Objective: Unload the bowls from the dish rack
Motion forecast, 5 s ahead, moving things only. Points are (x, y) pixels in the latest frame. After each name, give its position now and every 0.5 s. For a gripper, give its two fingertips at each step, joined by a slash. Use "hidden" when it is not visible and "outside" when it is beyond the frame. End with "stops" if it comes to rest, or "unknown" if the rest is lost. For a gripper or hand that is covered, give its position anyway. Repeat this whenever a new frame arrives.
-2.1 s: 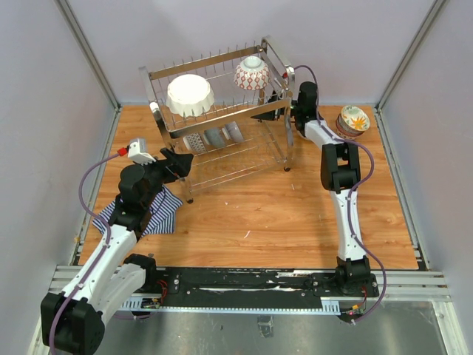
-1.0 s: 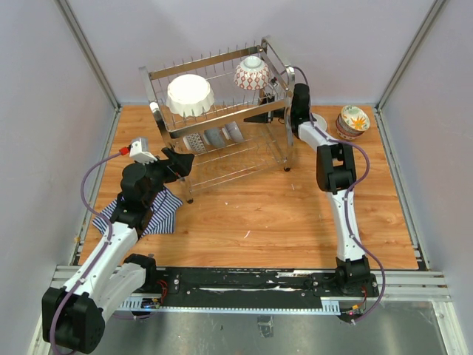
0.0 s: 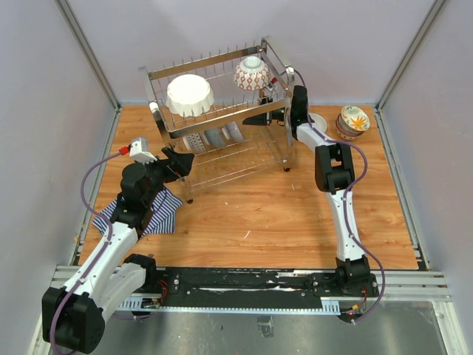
robot's left gripper: (173, 159)/(192, 154) (173, 159)/(192, 154) (173, 159)/(192, 154) (173, 159)/(192, 153) (170, 160)/(188, 154) (170, 165)/(187, 159) stops
robot's right gripper: (243, 123)/(243, 124) (248, 123)/(249, 124) (276, 105)/(277, 106) (301, 98)/(308, 100) (284, 144)/(297, 142) (249, 167)/(259, 163) (230, 151)/(239, 149) (231, 142)/(239, 141) (237, 130)/(245, 131) (237, 123)/(244, 124) (234, 121)/(240, 122)

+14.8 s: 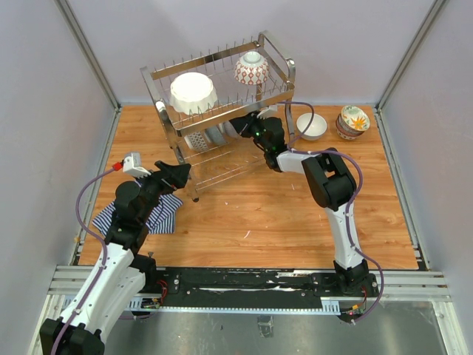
purple striped bowl: (231, 129) (230, 130) (229, 131) (231, 131) (230, 133) (230, 135) (230, 142) (249, 147) (283, 150) (311, 143) (312, 125)
robot's right gripper: (230, 120)/(231, 121) (230, 120)/(231, 120) (230, 121)/(230, 122) (231, 121)/(232, 122) (233, 123)/(234, 123) (230, 126)/(230, 126) (227, 138)/(228, 138) (240, 145)/(240, 145) (278, 149)/(278, 149) (313, 147)/(314, 147) (312, 112)/(313, 112)

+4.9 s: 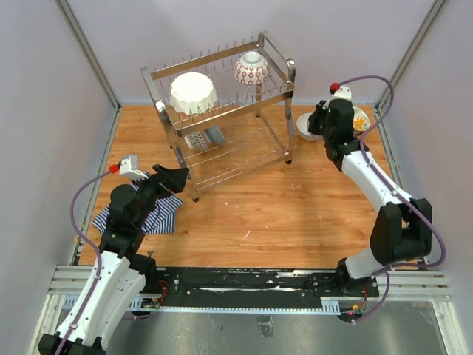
robot's right gripper: (311, 118)/(312, 118) (308, 102)/(309, 102) (306, 109)/(307, 109) (303, 113)/(303, 113) (299, 118)/(300, 118) (299, 119)/(301, 119) (295, 119)/(304, 118) (304, 110)/(316, 111) (275, 138)/(285, 137) (237, 147)/(245, 145) (219, 135)/(226, 133)

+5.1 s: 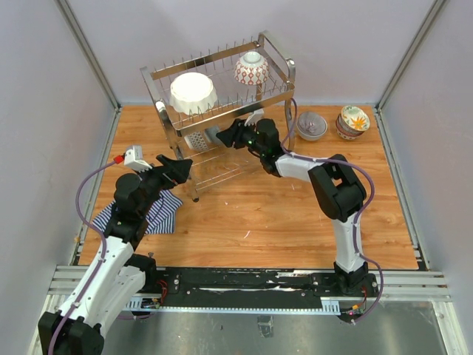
blue-grey bowl: (215, 135) (215, 135) (215, 135) (215, 134) (215, 134) (214, 135) (221, 127) (229, 138) (243, 150) (291, 144) (330, 138)
robot's right gripper: (217, 135)/(224, 134) (212, 128)/(219, 127) (210, 128)/(215, 128) (212, 127)/(213, 127) (212, 126)/(213, 126) (214, 127)/(215, 126) (216, 122)/(216, 122) (223, 135)/(223, 135) (235, 151)/(236, 151) (277, 146)/(278, 146) (319, 135)/(320, 135)

